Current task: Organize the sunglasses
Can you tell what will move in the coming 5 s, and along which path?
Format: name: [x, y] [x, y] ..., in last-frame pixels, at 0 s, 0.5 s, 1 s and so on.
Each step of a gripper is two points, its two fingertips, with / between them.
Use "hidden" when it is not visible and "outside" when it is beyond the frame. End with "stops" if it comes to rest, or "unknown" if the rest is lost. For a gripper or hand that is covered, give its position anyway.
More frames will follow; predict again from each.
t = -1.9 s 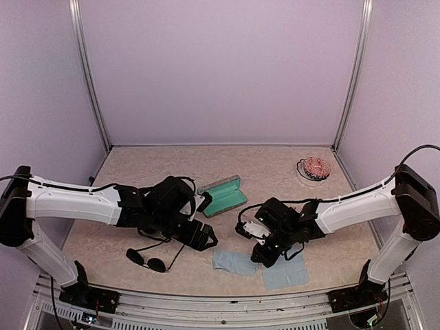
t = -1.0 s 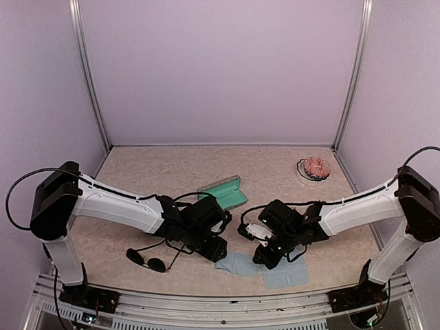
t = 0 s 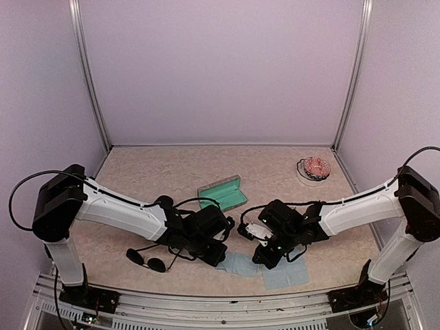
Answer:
folded light blue cloth: [236, 263] [234, 252] [233, 239] [234, 218] [232, 205] [230, 199] [227, 197] [226, 198] stops
robot's left gripper: [219, 258]/[223, 260] [223, 259]/[223, 259] [222, 238]/[222, 239] [225, 218]/[225, 218] [222, 208]/[222, 208] [220, 202]/[220, 202] [217, 201]/[217, 201] [214, 202]/[214, 202] [212, 201]/[212, 201] [208, 199]/[214, 199] [202, 201]/[216, 201]
robot's right gripper: [254, 261]/[254, 260] [250, 257]/[250, 257] [243, 229]/[243, 229] [244, 207]/[244, 207] [245, 196]/[245, 196] [240, 188]/[240, 188] [237, 187]/[237, 187] [236, 189]/[236, 189] [232, 189]/[238, 185] [238, 193]/[245, 189] [243, 190]/[252, 185]

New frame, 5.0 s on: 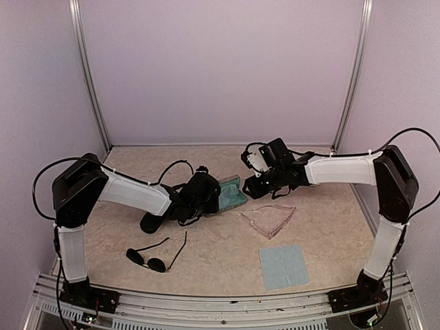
dark aviator sunglasses: [155, 256] [155, 256] [155, 256] [155, 256] [155, 256] [151, 249] [160, 250] [182, 241] [205, 225] [213, 215] [214, 207]
robot's left gripper: [202, 199]/[217, 199] [199, 196]/[219, 195] [159, 210]/[184, 206] [129, 200]/[154, 188] [105, 190]/[126, 174] [99, 190]/[120, 174] [106, 194]/[126, 179] [142, 202]/[159, 193] [174, 220]/[184, 214] [180, 225]/[185, 214] [184, 222]/[185, 212]
robot's right gripper: [244, 190]/[253, 186] [249, 196]/[258, 190] [213, 238]/[218, 227] [177, 256]/[179, 243] [156, 261]/[159, 252] [156, 259]/[156, 259] [168, 262]/[168, 262] [195, 253]/[195, 253] [216, 238]/[216, 238] [224, 225]/[224, 225] [224, 217]/[224, 217]

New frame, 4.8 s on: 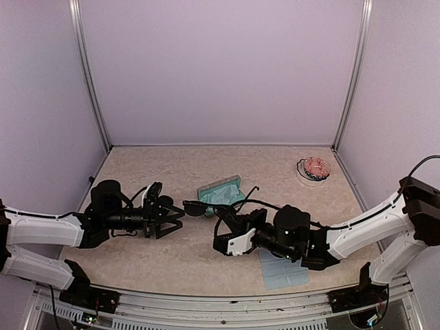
dark aviator sunglasses: [214, 208] [213, 207] [212, 209] [211, 210] [209, 209] [199, 204] [194, 205] [192, 207] [191, 206] [192, 209] [196, 211]
robot's left gripper: [182, 224]/[184, 213] [189, 225]/[190, 216] [192, 220]/[193, 214] [194, 216]/[194, 216] [194, 216]/[194, 215] [179, 206]/[179, 206] [177, 210]/[177, 210] [176, 213]/[176, 213] [175, 212]/[175, 212] [175, 213]/[175, 213] [179, 216]/[179, 215]
robot's right gripper: [224, 218]/[224, 218] [224, 217]/[224, 217] [223, 219]/[223, 219] [223, 221]/[223, 221] [222, 228]/[222, 220] [232, 234]/[234, 224] [247, 200]/[247, 200] [227, 198]/[227, 198] [199, 202]/[199, 202] [209, 196]/[214, 191] [231, 210]/[238, 204]

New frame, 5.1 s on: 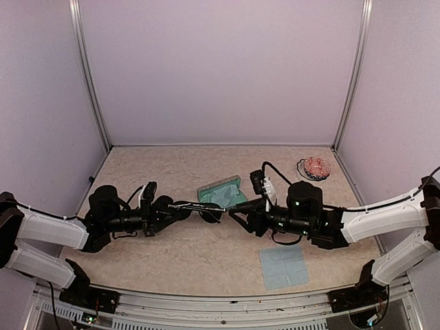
dark aviator sunglasses: [197, 211] [201, 209] [202, 207] [205, 205] [220, 198] [229, 192] [226, 198] [223, 197] stops
robot's left gripper: [180, 216]/[180, 215] [185, 213]/[185, 213] [185, 212]/[185, 212] [186, 214]/[186, 212] [176, 208]/[177, 205] [159, 188]/[160, 185] [131, 151]/[138, 148] [125, 158]/[138, 155] [128, 165]/[141, 163] stops
robot's right gripper: [230, 212]/[236, 207] [225, 214]/[228, 212] [225, 212]/[225, 212] [228, 209]/[228, 209] [241, 201]/[241, 201] [250, 190]/[250, 190] [243, 193]/[243, 193] [240, 192]/[240, 192] stops

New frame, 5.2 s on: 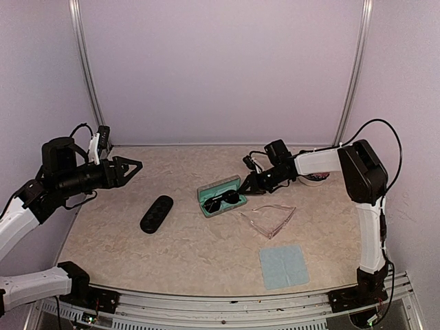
robot's left gripper: [128, 166]/[141, 164] [126, 167]/[138, 165] [122, 168]/[135, 164] [119, 167]/[135, 163] stops
robot's right gripper: [240, 191]/[243, 192] [247, 171]/[250, 171] [229, 157]/[229, 157] [220, 165]/[220, 165] [212, 171]/[212, 171] [212, 177]/[212, 177] [219, 195]/[219, 195] [222, 196]/[222, 196] [224, 219]/[225, 219] [220, 225]/[220, 225] [222, 201]/[222, 201]

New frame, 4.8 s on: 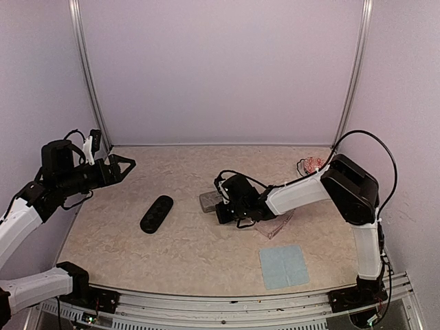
grey glasses case with teal lining: [223, 199] [229, 181] stops
black oval glasses case: [157, 214] [157, 214] [157, 214] [157, 214] [157, 214] [157, 214] [157, 213] [168, 205] [190, 190] [195, 186] [198, 184]
robot's left gripper: [117, 169]/[134, 163] [117, 169]/[134, 163] [121, 178]/[140, 170] [141, 192]/[167, 191] [142, 204]/[168, 210] [146, 212]/[165, 218] [147, 213]/[163, 217] [160, 203]/[176, 204] [185, 193]/[196, 191] [193, 188]/[200, 185] [194, 188]/[200, 186]
robot's right gripper: [220, 210]/[220, 210] [225, 190]/[225, 190] [223, 186]/[230, 184] [233, 192]/[245, 186] [242, 200]/[255, 192] [242, 199]/[255, 192] [243, 199]/[254, 192] [240, 198]/[253, 191] [231, 197]/[240, 192] [210, 195]/[217, 189] [199, 197]/[207, 191]

